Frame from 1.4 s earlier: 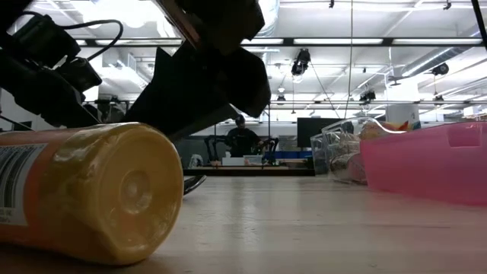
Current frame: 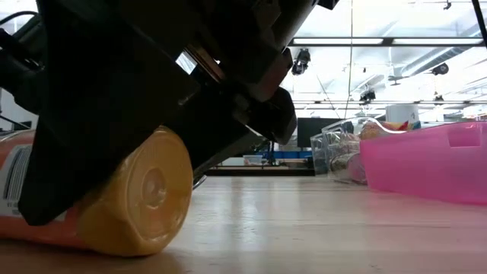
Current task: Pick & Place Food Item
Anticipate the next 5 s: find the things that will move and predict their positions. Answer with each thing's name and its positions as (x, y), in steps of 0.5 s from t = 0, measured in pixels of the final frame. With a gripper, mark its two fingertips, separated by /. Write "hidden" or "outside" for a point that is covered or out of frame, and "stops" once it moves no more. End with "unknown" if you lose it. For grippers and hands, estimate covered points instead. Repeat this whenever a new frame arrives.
orange bottle with black cap: (88, 190) (118, 129) (148, 68) (193, 36) (230, 34) (253, 38) (300, 40) (342, 71) (356, 109) (358, 128) (368, 138)
robot's right gripper: (56, 203)/(121, 203) (71, 142)/(128, 152) (148, 71)/(184, 82) (188, 38)/(212, 42) (242, 49)/(254, 46) (259, 45)/(267, 41) (302, 45)/(312, 43) (350, 73)/(363, 73) (354, 124)/(368, 125) (350, 134)/(366, 138) (361, 145)/(378, 149)

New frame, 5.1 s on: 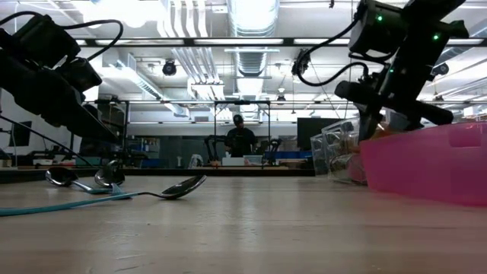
robot's right gripper: (361, 148)/(377, 151) (359, 149)/(375, 153) (350, 145)/(378, 152) (344, 133)/(372, 142) (330, 112)/(355, 122) (309, 81)/(328, 94) (279, 89)/(284, 99) (222, 88)/(238, 120) (181, 120)/(206, 154) (178, 160)/(209, 188) (172, 169)/(204, 197)

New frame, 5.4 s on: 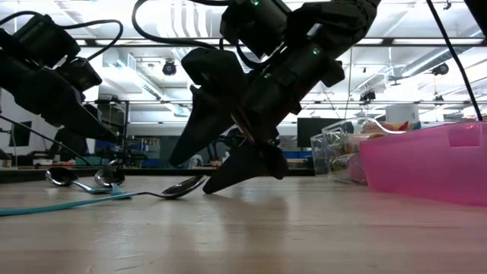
teal-handled spoon: (102, 197) (101, 196) (98, 194) (96, 199) (97, 192) (129, 170) (167, 145) (210, 87) (316, 53) (398, 76) (444, 122)
robot's right gripper: (175, 174)/(207, 200) (186, 184)/(202, 195) (190, 187)/(192, 187) (189, 185)/(191, 186) (195, 166)/(197, 167) (211, 134)/(212, 135) (236, 96)/(236, 96) (267, 53)/(267, 53) (360, 24)/(360, 24) (446, 38)/(446, 38) (482, 83)/(482, 83)

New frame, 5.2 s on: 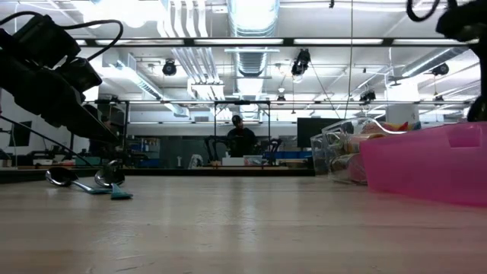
robot's right gripper: outside outside outside outside (445, 94)/(468, 104) (361, 39)/(371, 61) (269, 46)/(277, 64) (213, 91)/(222, 102) (141, 115)/(156, 120) (98, 145)/(115, 147) (108, 174)/(124, 174)

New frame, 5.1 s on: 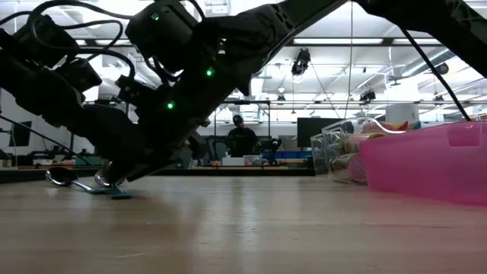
teal-handled spoon: (113, 183) (137, 183) (187, 183) (201, 182) (200, 175) (198, 168) (231, 154) (313, 131) (396, 108) (445, 94) hidden
robot's right gripper: (110, 180)/(126, 179) (131, 188)/(146, 185) (186, 189)/(199, 186) (193, 188)/(207, 184) (195, 187)/(198, 186) (197, 188)/(198, 188) (204, 140)/(205, 139) (286, 84)/(286, 84) (400, 56)/(400, 56) outside outside

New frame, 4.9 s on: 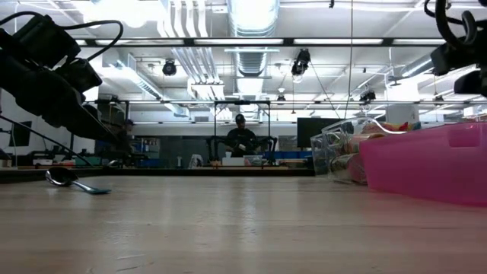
robot's left gripper: (116, 141)/(104, 134) (116, 141)/(104, 134) (116, 141)/(104, 134) (116, 141)/(104, 134) (116, 141)/(104, 134) (116, 141)/(104, 134) (116, 141)/(104, 134) (116, 141)/(104, 134) (116, 141)/(104, 134) (129, 125)/(124, 117) (133, 107)/(136, 75)
robot's right gripper: outside outside outside outside/(473, 147) (375, 41)/(369, 49) (300, 4)/(298, 14) (289, 22)/(288, 29) stops

